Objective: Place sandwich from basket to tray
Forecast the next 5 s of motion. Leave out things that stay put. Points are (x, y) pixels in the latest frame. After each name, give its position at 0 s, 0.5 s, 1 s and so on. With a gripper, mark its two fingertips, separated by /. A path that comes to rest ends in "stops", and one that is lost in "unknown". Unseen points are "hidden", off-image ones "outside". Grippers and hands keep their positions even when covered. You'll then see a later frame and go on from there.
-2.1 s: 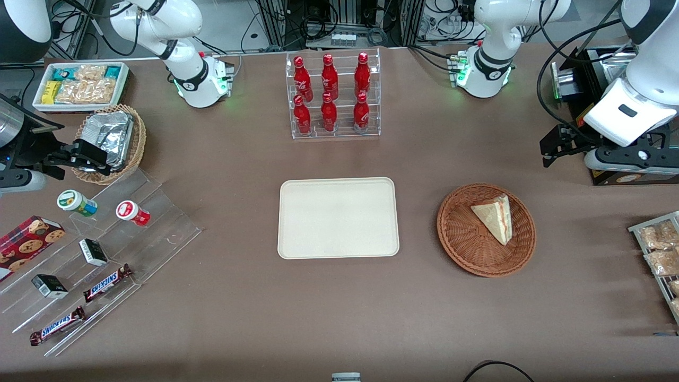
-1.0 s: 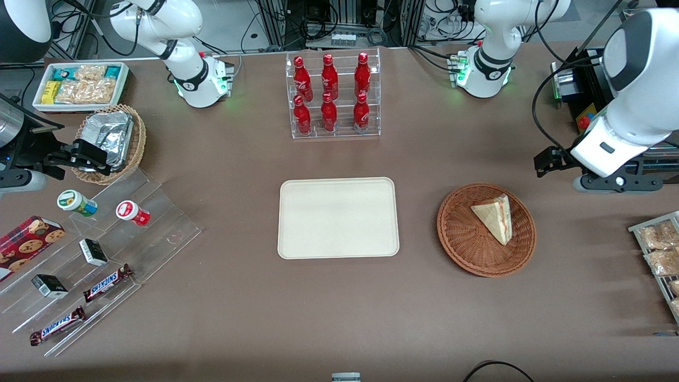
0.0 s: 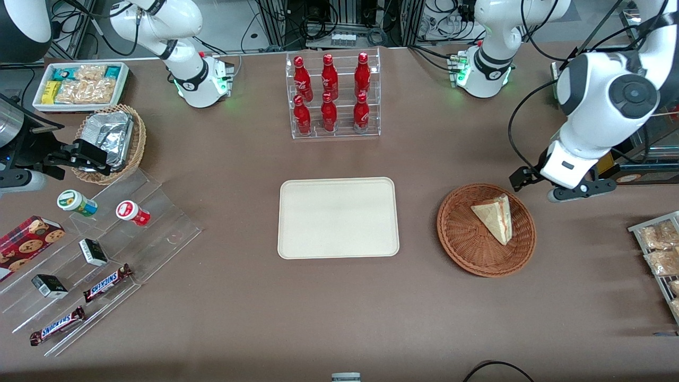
triangular sandwich: (495, 218) (495, 218) (495, 218) (495, 218) (495, 218) (495, 218) (500, 219) (512, 222) (500, 222) (469, 219) (434, 217)
gripper: (519, 186)/(553, 179) (512, 190)/(544, 180) (504, 199)/(532, 189) (498, 210)/(524, 199) (496, 211)/(520, 198) (492, 209)/(509, 200) (498, 209)/(505, 205) (515, 208)/(519, 206) (511, 206)/(516, 205) (474, 201)/(479, 201) (436, 197)/(441, 197)

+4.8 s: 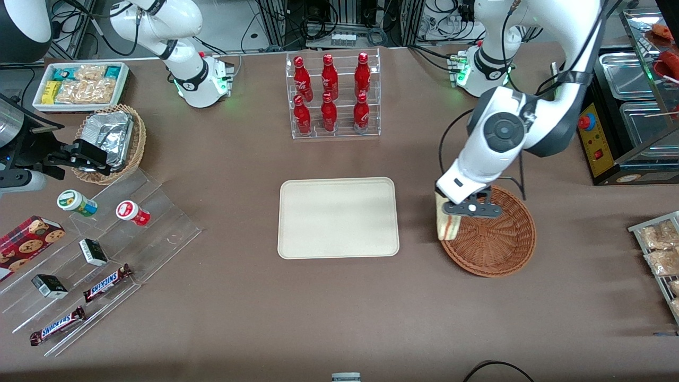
triangular sandwich: (448, 216) (418, 219) (389, 221) (379, 220) (370, 219) (366, 218) stops
gripper: (453, 198)/(458, 198) (414, 196)/(419, 196) (391, 201)/(395, 200) (373, 203)/(377, 203) (367, 201)/(371, 201) (357, 203)/(377, 203) (351, 207)/(379, 205) (364, 213)/(395, 206) (386, 215)/(421, 203) (413, 216)/(449, 200) (457, 207)/(498, 195)

